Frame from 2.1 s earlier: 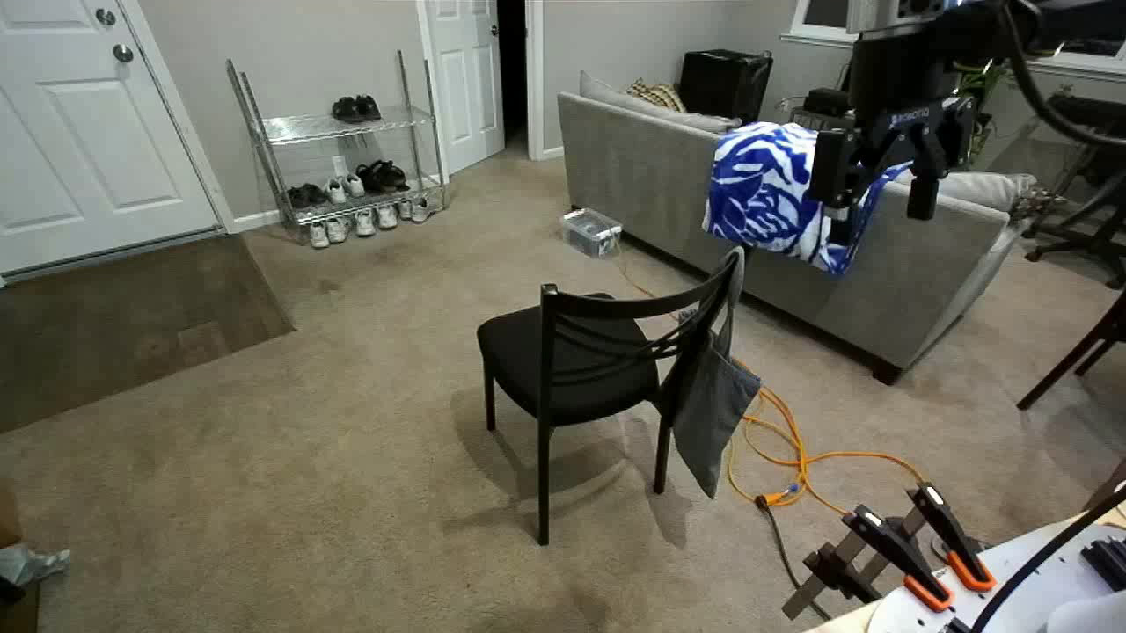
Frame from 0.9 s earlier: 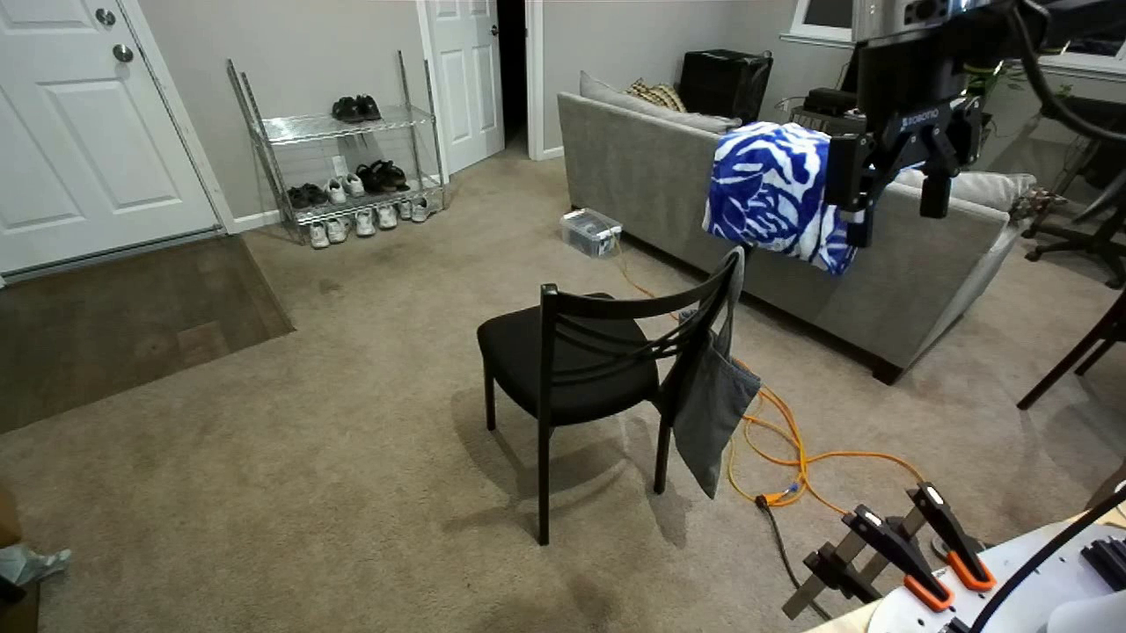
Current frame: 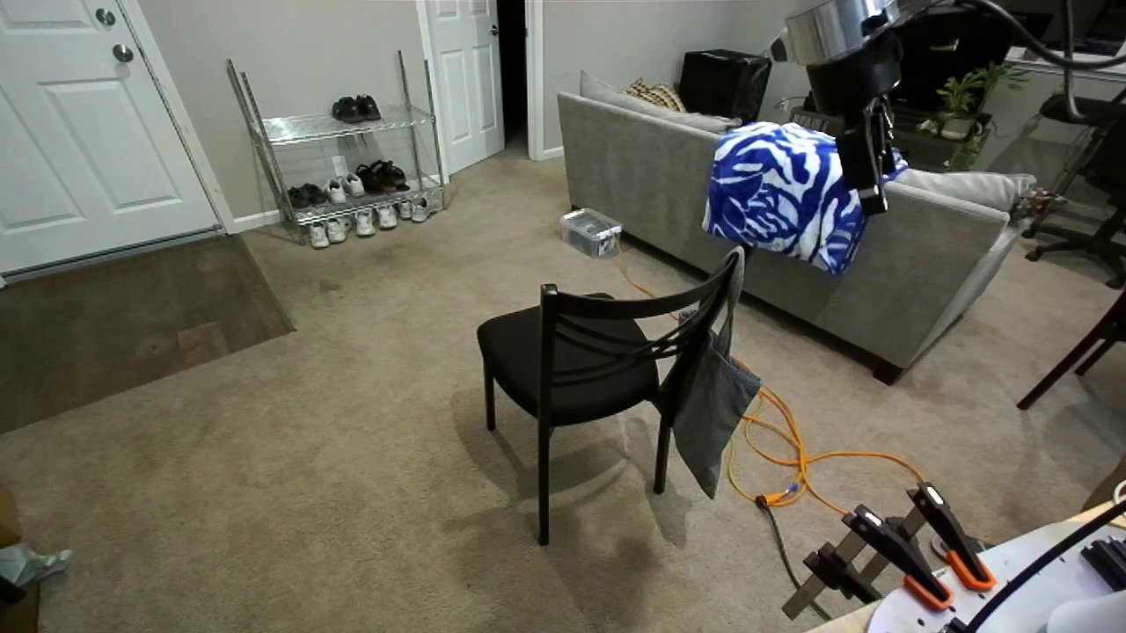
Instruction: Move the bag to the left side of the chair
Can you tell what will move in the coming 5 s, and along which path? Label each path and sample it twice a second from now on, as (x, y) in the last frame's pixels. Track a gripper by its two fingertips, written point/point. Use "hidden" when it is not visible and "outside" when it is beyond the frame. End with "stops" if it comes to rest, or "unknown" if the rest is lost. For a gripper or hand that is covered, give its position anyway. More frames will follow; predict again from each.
gripper: (887, 173)/(876, 211) (854, 132)/(869, 170) (829, 113)/(850, 154) (829, 113)/(850, 154) (784, 160)/(814, 192) (747, 200)/(794, 217) (741, 209)/(795, 218) (712, 186)/(763, 200) (680, 201)/(722, 226) (710, 204)/(749, 231) (729, 208)/(774, 230)

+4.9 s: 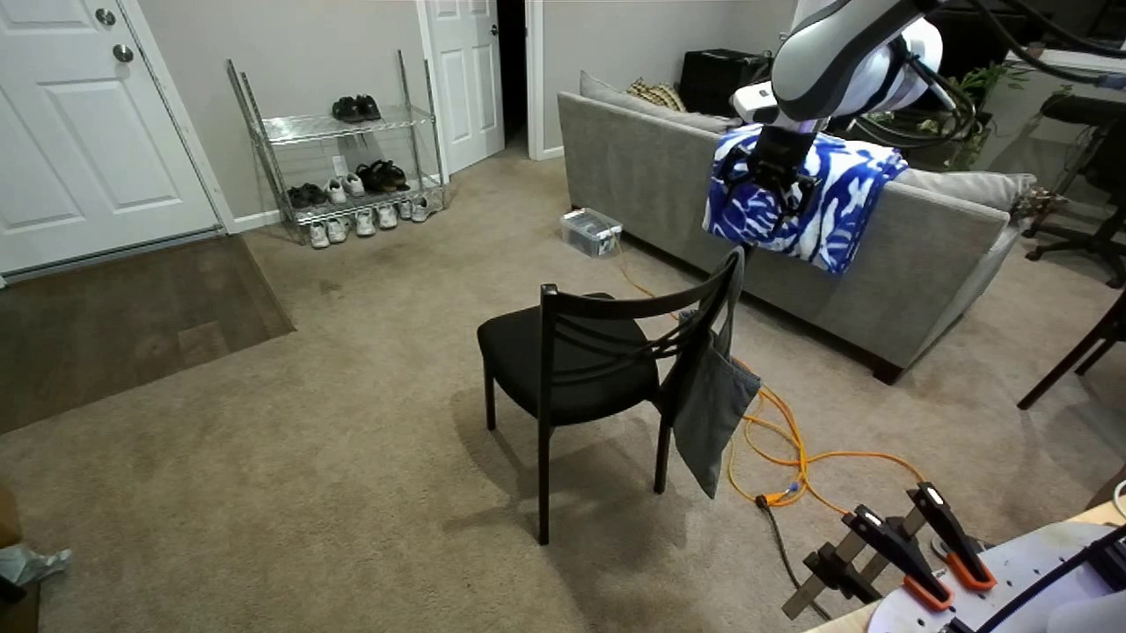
gripper: (728, 208)/(772, 231) (739, 214)/(785, 233) (737, 223)/(781, 239) (721, 234)/(763, 249) (718, 237)/(759, 252) (720, 238)/(762, 253) (718, 246)/(755, 258) (717, 249)/(745, 258) (709, 238)/(752, 252) (716, 245)/(742, 253) (729, 248)/(733, 249)

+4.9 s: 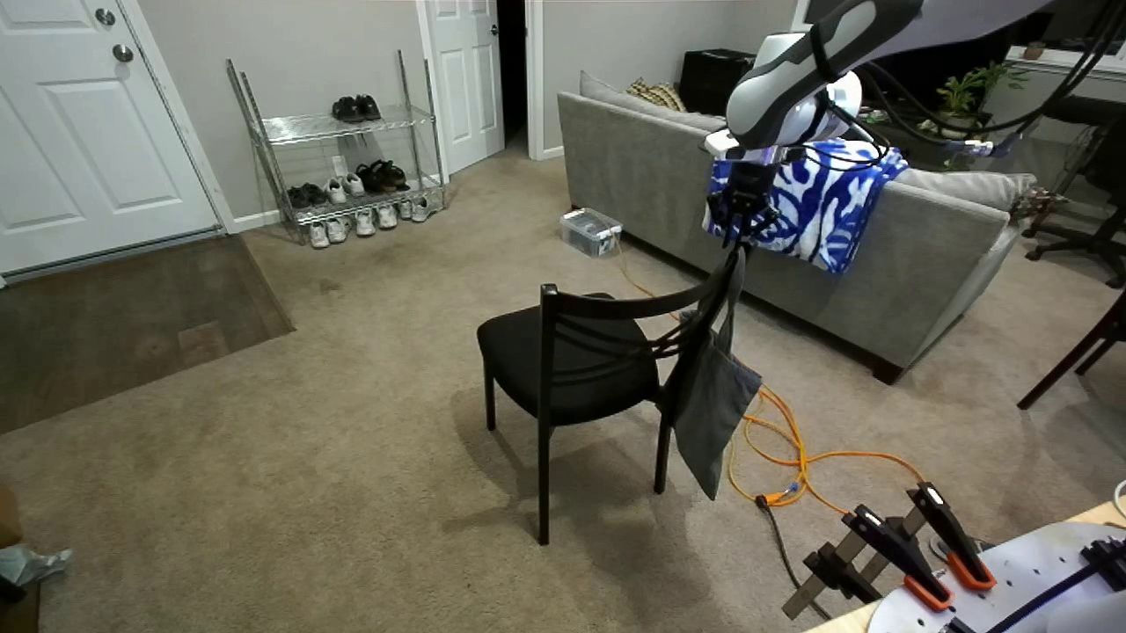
gray tote bag: (714, 399) (714, 399) (714, 399) (714, 399) (714, 399) (714, 399) (714, 398) (717, 391) (717, 378) (722, 359) (746, 338)
gripper: (726, 247)/(736, 250) (730, 248)/(731, 249) (719, 244)/(742, 251) (713, 236)/(754, 250) (716, 237)/(758, 250) (721, 244)/(751, 254) (731, 252)/(741, 255) (735, 250)/(740, 251) (736, 231)/(740, 232) (743, 209)/(746, 211) (791, 175)/(795, 177)

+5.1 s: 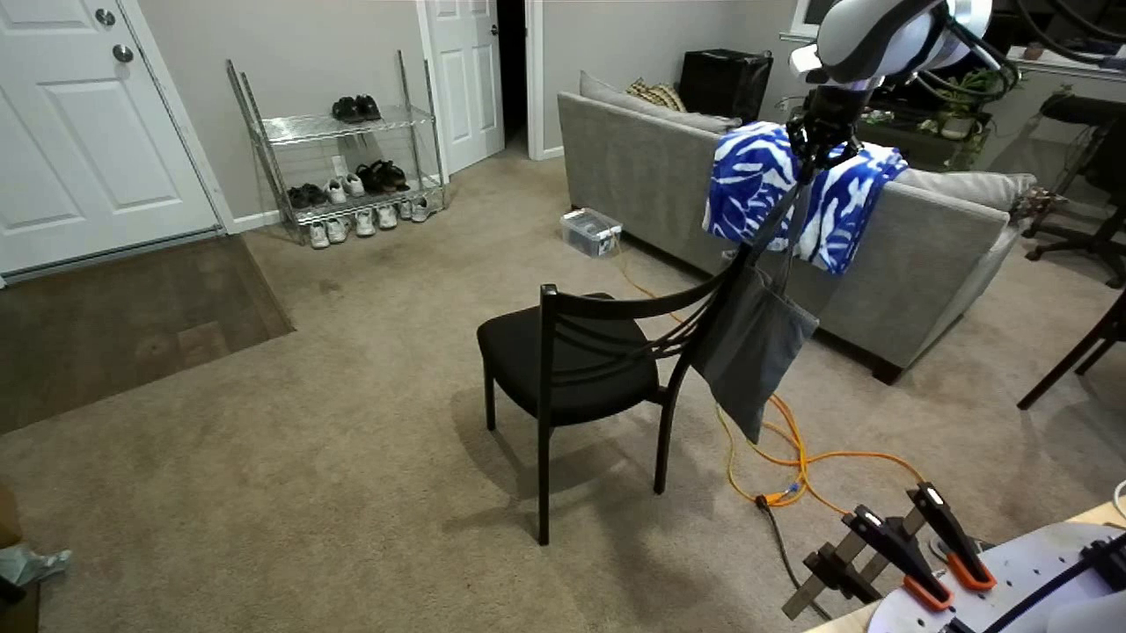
gray tote bag: (755, 332) (771, 393) (718, 454) (718, 469) (712, 480) (672, 471) (647, 465) (598, 464) (593, 458) (579, 437) (563, 413)
gripper: (802, 181)/(806, 183) (797, 241)/(801, 242) (785, 275)/(790, 276) (764, 298)/(769, 299) (752, 319)/(758, 319) (715, 324)/(720, 325) (667, 314)/(673, 315) (618, 300)/(622, 301) (578, 303)/(583, 305) (543, 286)/(548, 288) (532, 247)/(537, 250)

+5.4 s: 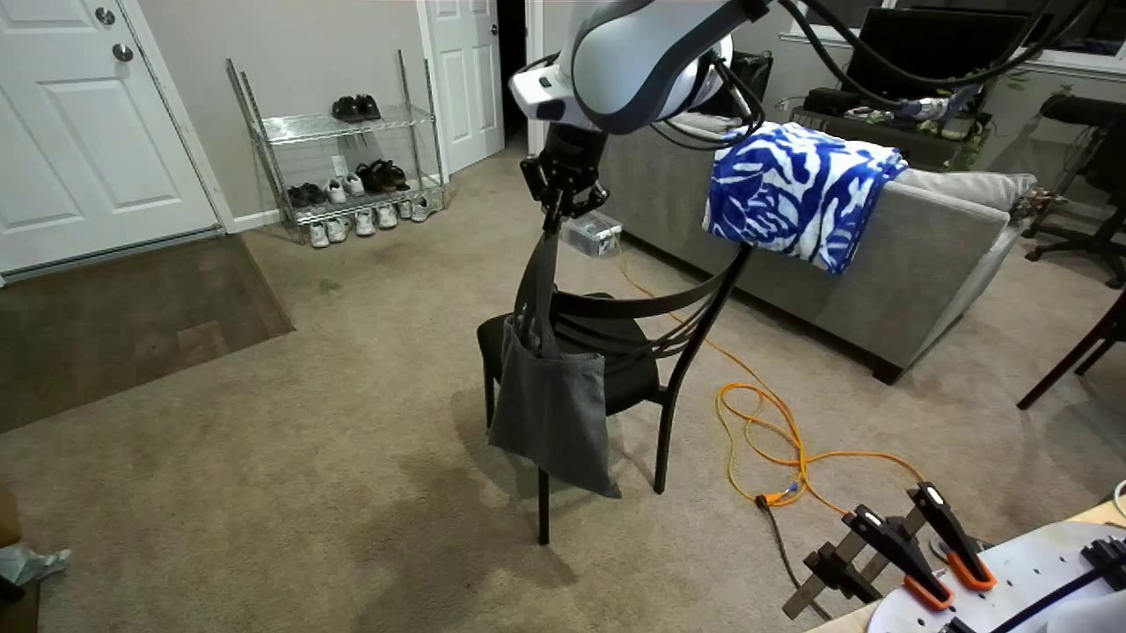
gray tote bag: (551, 394) (540, 409) (548, 412) (545, 409) (549, 409) (552, 411) (552, 410) (551, 409) (556, 407) (556, 415) (554, 417)
gripper: (549, 228)/(553, 231) (588, 242)/(592, 244) (606, 255)/(611, 257) (616, 255)/(621, 257) (613, 248)/(617, 250) (616, 251)/(620, 253) (590, 247)/(593, 249) (564, 242)/(567, 245) (540, 244)/(543, 246) (518, 253)/(521, 256) (513, 249)/(517, 252)

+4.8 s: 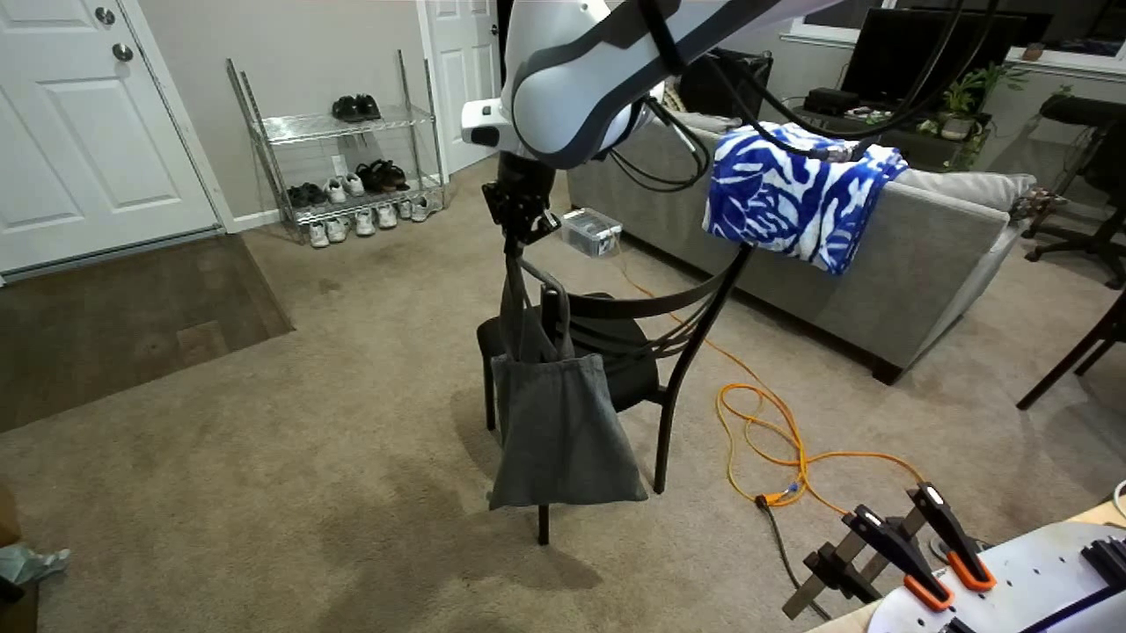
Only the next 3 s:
gray tote bag: (556, 420) (535, 404) (544, 407) (557, 421) (559, 433) stops
gripper: (511, 252)/(515, 255) (525, 241)/(528, 244) (557, 228)/(560, 231) (576, 243)/(580, 245) (603, 248)/(608, 251) (607, 242)/(635, 260) (603, 238)/(646, 266)

